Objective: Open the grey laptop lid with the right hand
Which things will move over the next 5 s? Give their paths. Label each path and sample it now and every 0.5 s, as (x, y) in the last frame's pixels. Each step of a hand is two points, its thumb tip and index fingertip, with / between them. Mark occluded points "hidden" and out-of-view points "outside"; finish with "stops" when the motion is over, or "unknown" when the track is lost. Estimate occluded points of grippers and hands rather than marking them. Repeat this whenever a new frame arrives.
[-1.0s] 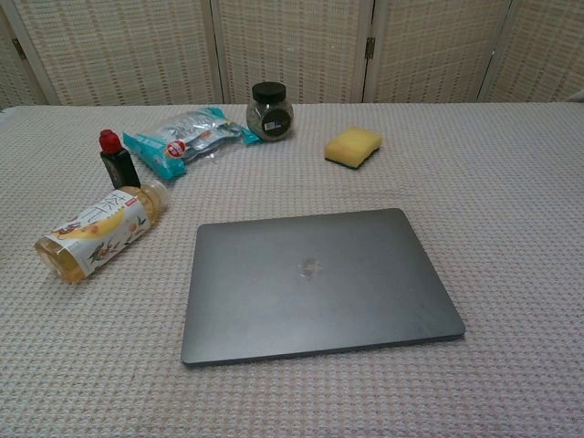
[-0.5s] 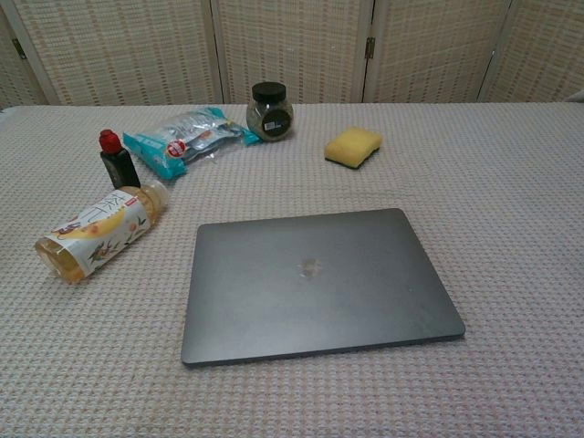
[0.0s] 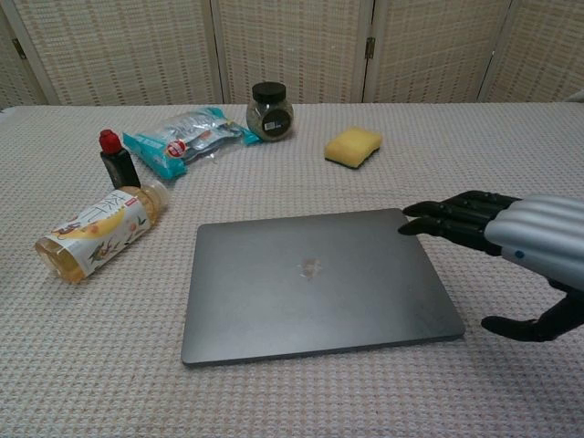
grey laptop: (316, 282) (316, 282) (311, 278) (308, 271) (299, 256) (293, 245) (290, 242) (291, 239) (292, 236) (292, 230) (291, 225)
left robot hand: outside outside outside outside outside (0, 342)/(60, 249) (87, 345)/(149, 264) (146, 331)/(203, 266) (159, 310)/(215, 274) stops
right robot hand: (482, 322)/(398, 231) (369, 349)/(289, 274) (326, 352)/(249, 280) (315, 344)/(238, 275) (299, 314)/(230, 265) (287, 276)/(215, 227) (278, 252)/(205, 206) (278, 247)/(206, 201) (281, 249)/(211, 204) (286, 253)/(218, 210) (288, 244)/(223, 201)

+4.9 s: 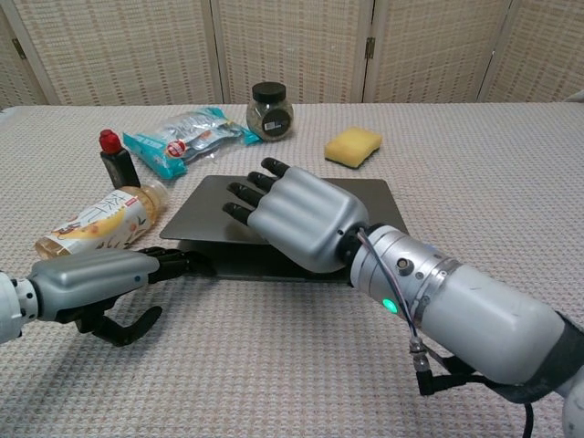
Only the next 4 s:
grey laptop: (291, 226) (289, 220) (287, 198) (288, 177) (288, 166) (288, 161) stops
left robot hand: (161, 308)/(215, 274) (162, 310)/(216, 275) (163, 311)/(219, 276) (164, 312)/(220, 277) (163, 312)/(219, 277) (163, 311)/(219, 277) (152, 297)/(211, 260) (83, 234)/(139, 190) (0, 164)/(23, 109)
right robot hand: (287, 250)/(223, 208) (291, 219)/(225, 174) (295, 150)/(241, 97) (306, 96)/(258, 45) (321, 63)/(277, 12) (329, 49)/(293, 1) (310, 39)/(274, 0) (366, 32)/(342, 0) outside

